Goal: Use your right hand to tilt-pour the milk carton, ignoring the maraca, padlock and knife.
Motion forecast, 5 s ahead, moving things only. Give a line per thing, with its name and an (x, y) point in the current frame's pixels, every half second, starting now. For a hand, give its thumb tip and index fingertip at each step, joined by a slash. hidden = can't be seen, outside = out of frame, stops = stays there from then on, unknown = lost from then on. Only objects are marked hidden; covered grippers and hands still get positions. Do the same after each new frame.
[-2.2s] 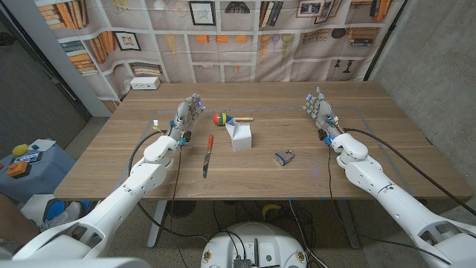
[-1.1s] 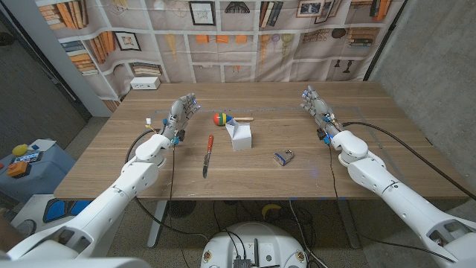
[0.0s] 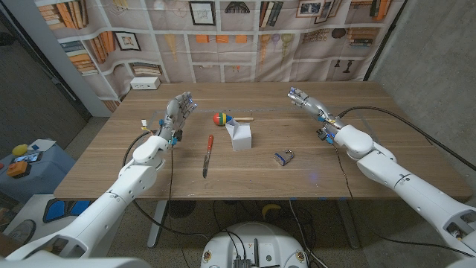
left robot hand: (185, 93)/(190, 94) (186, 92)/(190, 94) (186, 92)/(191, 94) (188, 92)/(192, 94) (188, 93)/(193, 94) (189, 94)/(194, 95) (190, 95)/(195, 96) (191, 96)/(196, 97) (192, 97)/(197, 98) (192, 98)/(198, 99) (192, 100)/(200, 101)
right robot hand: (289, 95)/(292, 89) (280, 103)/(284, 90) (274, 110)/(277, 92) (268, 116)/(268, 96) (264, 123)/(261, 100) (260, 129)/(254, 105) (254, 134)/(248, 109) (252, 139)/(245, 114) (251, 143)/(244, 117) (250, 143)/(242, 119) (248, 143)/(239, 120)

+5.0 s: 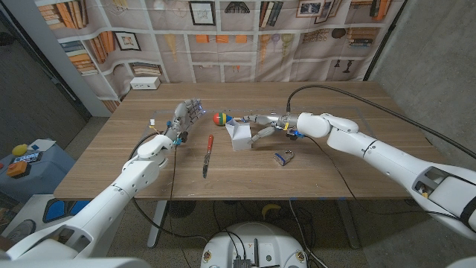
white milk carton: (240, 136) (240, 136) (240, 136) (240, 135) (241, 134) (243, 132) (245, 129) (248, 123) (252, 119) (256, 116) (258, 114)
right robot hand: (248, 143)/(239, 120) (248, 142)/(239, 121) (248, 142)/(239, 121) (248, 142)/(242, 121) (249, 139)/(245, 120) (252, 135)/(247, 118) (254, 131)/(249, 115) (258, 126)/(253, 110) (263, 121)/(257, 105) (266, 118)/(260, 102) (268, 116)/(262, 100)

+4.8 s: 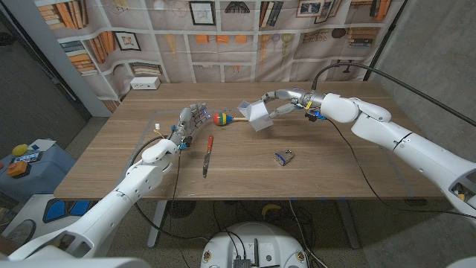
white milk carton: (257, 115) (259, 113) (261, 111) (263, 111) stops
robot's right hand: (262, 112) (264, 109) (261, 106) (266, 106) (266, 105) (267, 106) (267, 106) (267, 105) stops

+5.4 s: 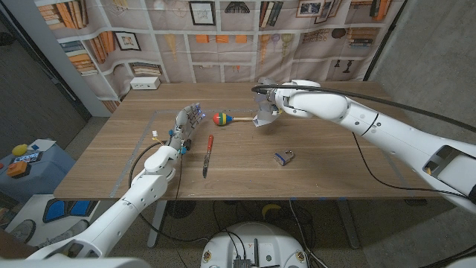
white milk carton: (267, 112) (265, 112) (262, 112) (260, 111) (259, 111) (257, 111) (254, 110) (251, 110) (248, 112) (245, 114) (242, 117)
right robot hand: (274, 112)/(257, 100) (271, 112)/(255, 99) (268, 112)/(253, 98) (267, 111)/(253, 97) (266, 110)/(254, 96) (265, 109)/(254, 95) (262, 109)/(255, 95) (260, 110)/(255, 96) (256, 114)/(253, 99) (252, 117)/(250, 102) (248, 121)/(248, 106)

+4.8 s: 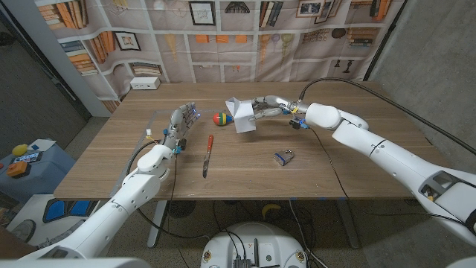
white milk carton: (243, 115) (241, 119) (239, 123) (238, 126) stops
right robot hand: (249, 119)/(248, 104) (247, 123)/(246, 109) (245, 127)/(244, 113) (246, 129)/(244, 115) (248, 130)/(245, 116) (248, 132)/(245, 115) (246, 134)/(243, 115) (245, 133)/(242, 113) (247, 124)/(246, 107) (250, 114)/(251, 99) (259, 102)/(261, 92)

